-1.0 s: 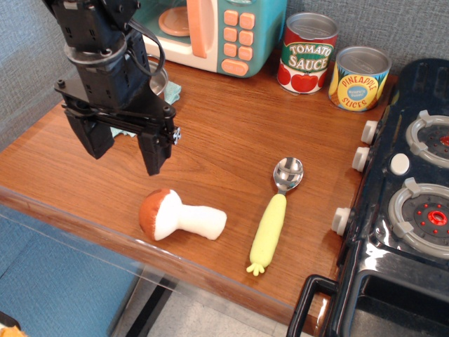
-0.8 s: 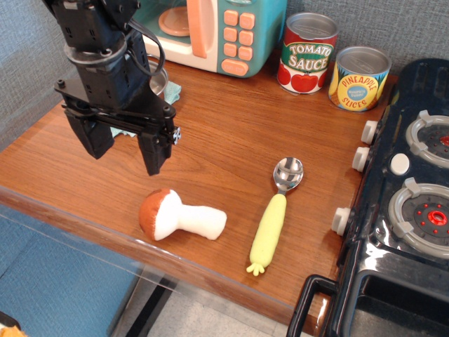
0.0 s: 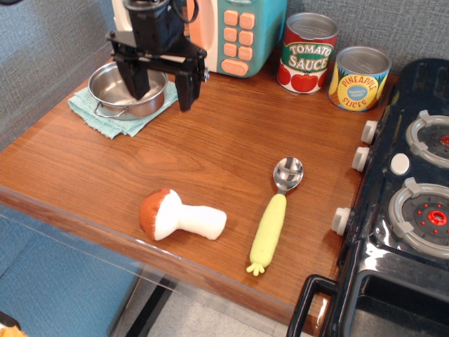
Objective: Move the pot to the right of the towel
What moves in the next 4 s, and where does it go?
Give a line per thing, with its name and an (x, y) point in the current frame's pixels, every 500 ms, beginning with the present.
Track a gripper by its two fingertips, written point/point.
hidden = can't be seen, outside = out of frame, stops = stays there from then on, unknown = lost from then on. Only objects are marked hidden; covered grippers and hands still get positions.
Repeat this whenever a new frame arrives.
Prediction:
small steel pot: (128, 91) (128, 91) (128, 91) (110, 93) (114, 75) (172, 96) (230, 117) (232, 120) (232, 121)
black robot gripper: (140, 97)/(186, 110) (138, 94)/(178, 105) (134, 107)/(165, 117) (132, 103)/(147, 110) (145, 86)/(155, 91) (200, 111)/(210, 116) (255, 136)/(265, 140) (251, 136)/(269, 145) (243, 110)/(288, 128)

